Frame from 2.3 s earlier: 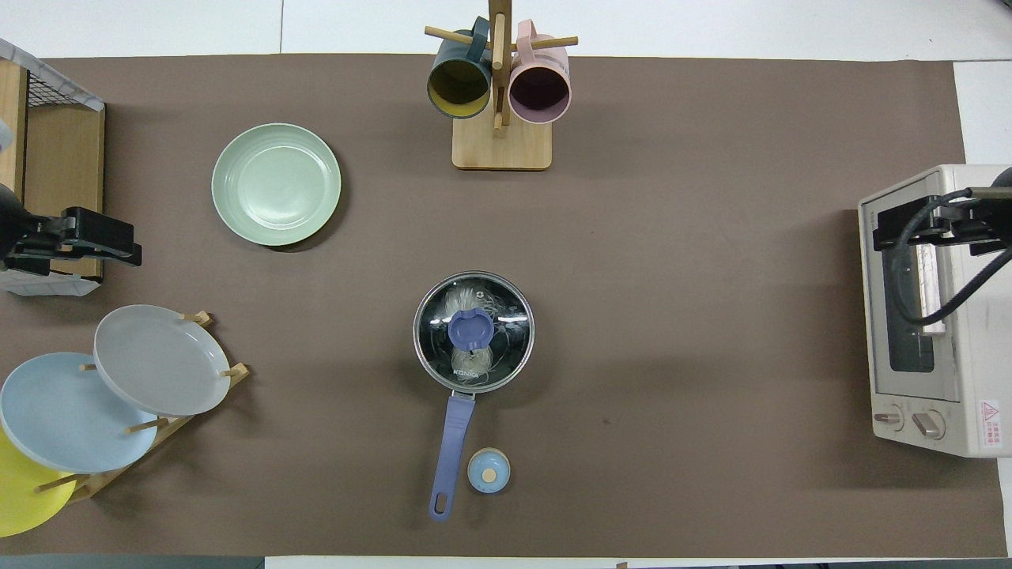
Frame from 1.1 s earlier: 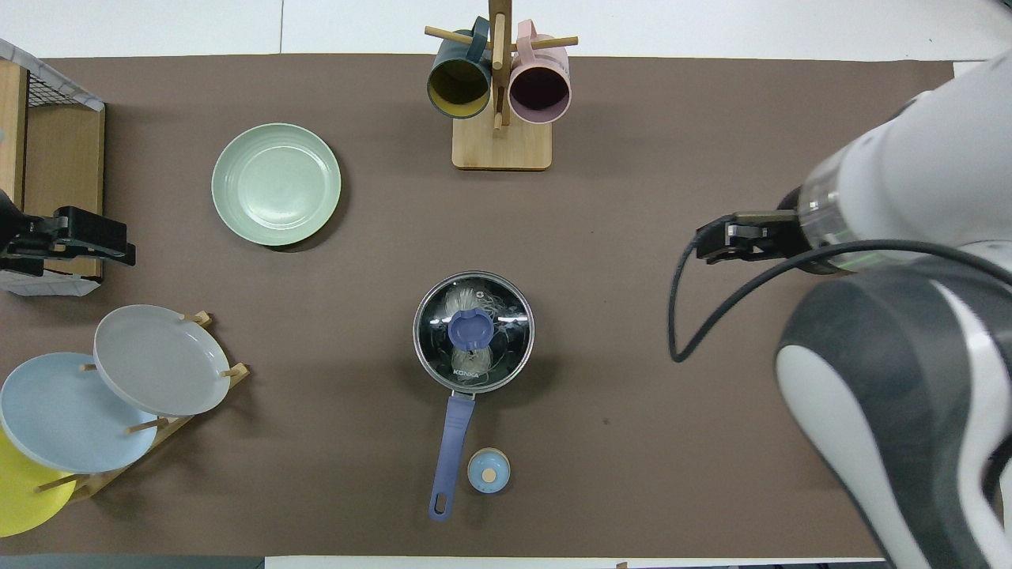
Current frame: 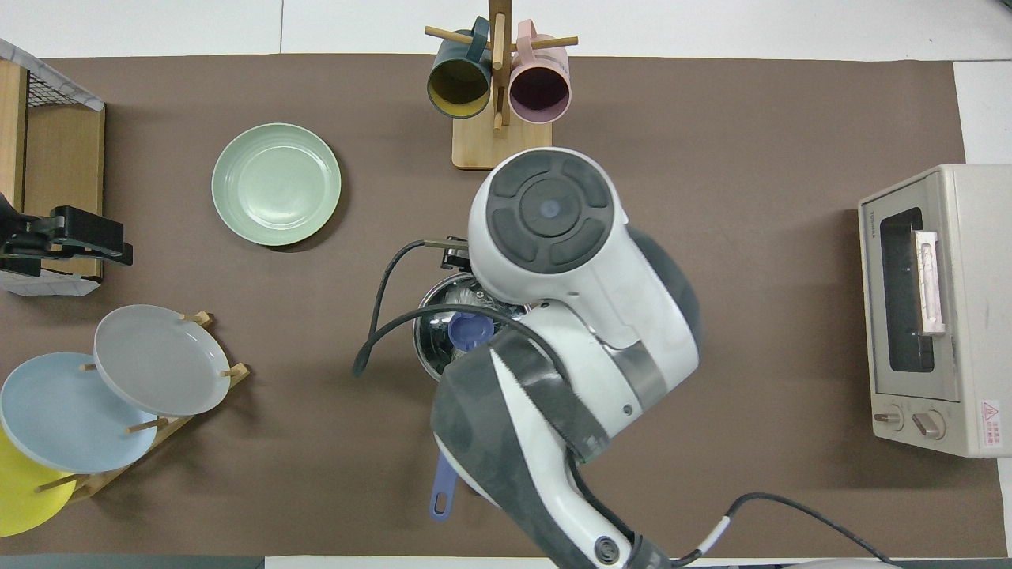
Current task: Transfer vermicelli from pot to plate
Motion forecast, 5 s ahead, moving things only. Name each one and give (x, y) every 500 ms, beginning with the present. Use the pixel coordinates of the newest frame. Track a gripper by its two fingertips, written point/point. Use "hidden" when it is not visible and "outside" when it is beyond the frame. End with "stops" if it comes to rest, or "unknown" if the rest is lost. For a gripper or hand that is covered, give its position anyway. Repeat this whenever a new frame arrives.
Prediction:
glass pot lid with blue knob: (473, 330) (473, 330) hidden hidden hidden hidden hidden (602, 236) (671, 223) (727, 218) (734, 233)
robot's left gripper: (121, 252)/(34, 264) (121, 252)/(34, 264) (121, 252)/(34, 264) (125, 253)/(38, 263) (131, 252)/(43, 262) (137, 253)/(50, 261) (145, 250)/(58, 258) (223, 252)/(139, 260) (445, 323)/(373, 323) (504, 332)/(443, 333) (503, 333)/(445, 332)
robot's right gripper: (542, 280)/(470, 267) (494, 309)/(428, 297) (500, 325)/(437, 315) (504, 331)/(445, 322) (497, 333)/(450, 325) (494, 333)/(451, 327) (501, 317)/(455, 309) (597, 247)/(550, 245) (705, 213)/(658, 215) (757, 205)/(713, 209) (766, 226)/(725, 231)

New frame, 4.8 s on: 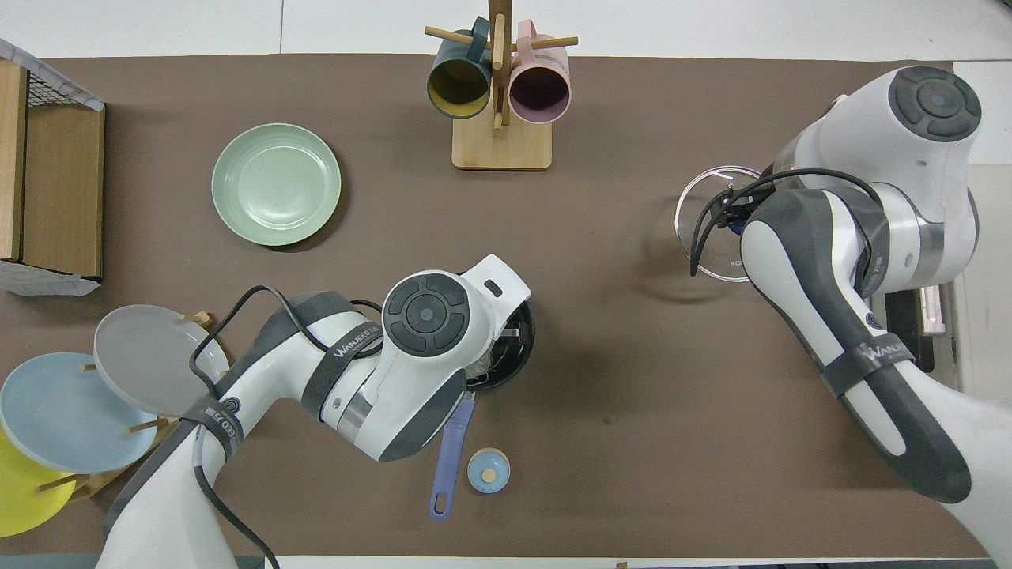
glass pot lid with blue knob: (732, 224) (735, 242) (735, 270) stops
white vermicelli bundle: hidden hidden hidden hidden (444, 308) (243, 194) (241, 177) (254, 181) (263, 187) stops
robot's left gripper: (503, 332)/(444, 332) (504, 332)/(448, 330) (503, 332)/(450, 329) (483, 325)/(467, 324) (409, 277)/(390, 276) (237, 187)/(218, 188) (243, 169)/(227, 171) (259, 180)/(244, 180) (266, 170)/(220, 169) (200, 169)/(130, 167) (137, 244)/(50, 247)
robot's right gripper: (761, 215)/(719, 219) (760, 242)/(720, 246) (760, 262)/(721, 266) (764, 266)/(723, 271) (785, 256)/(727, 263) (898, 230)/(820, 237) (961, 244)/(874, 248) (980, 253)/(888, 260) (972, 254)/(880, 262) (980, 256)/(888, 262) (996, 263)/(904, 267)

